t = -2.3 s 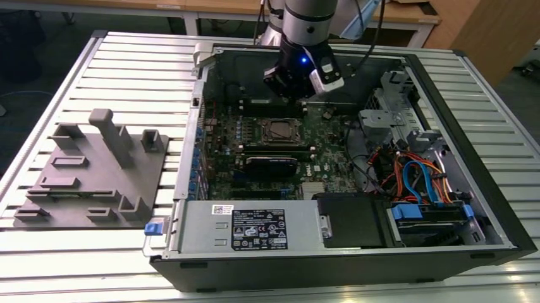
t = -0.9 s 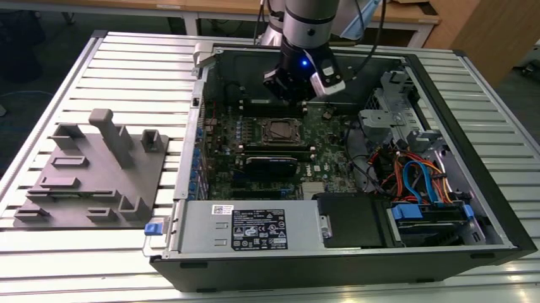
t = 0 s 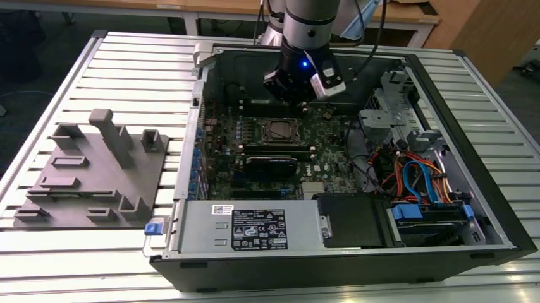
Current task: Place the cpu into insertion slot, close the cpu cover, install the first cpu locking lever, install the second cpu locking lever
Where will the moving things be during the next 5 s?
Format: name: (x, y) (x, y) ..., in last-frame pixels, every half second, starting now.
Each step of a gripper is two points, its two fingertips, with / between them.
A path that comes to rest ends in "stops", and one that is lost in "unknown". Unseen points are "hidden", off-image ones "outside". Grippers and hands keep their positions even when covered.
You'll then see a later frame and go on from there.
gripper: (290, 116)/(290, 116) (290, 116)/(290, 116) (290, 116)/(290, 116) (291, 119)/(290, 119) (291, 123)/(291, 123) (291, 126)/(291, 126) (290, 126)/(290, 126) (290, 124)/(290, 124) (287, 126)/(287, 126) (284, 127)/(283, 127) (283, 126)/(282, 126)

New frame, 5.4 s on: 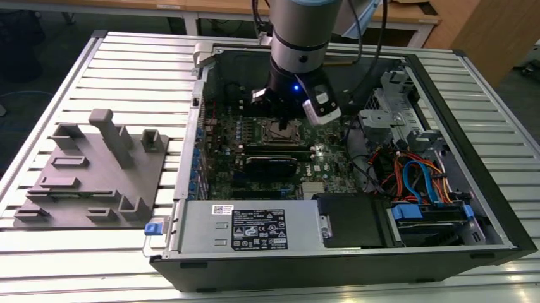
gripper: (282, 130)/(282, 130) (282, 135)/(282, 135) (278, 137)/(278, 137) (274, 138)/(274, 138) (273, 140)/(273, 140) (273, 143)/(272, 143) (272, 143)/(272, 143) (271, 145)/(271, 145) (269, 146)/(268, 146) stops

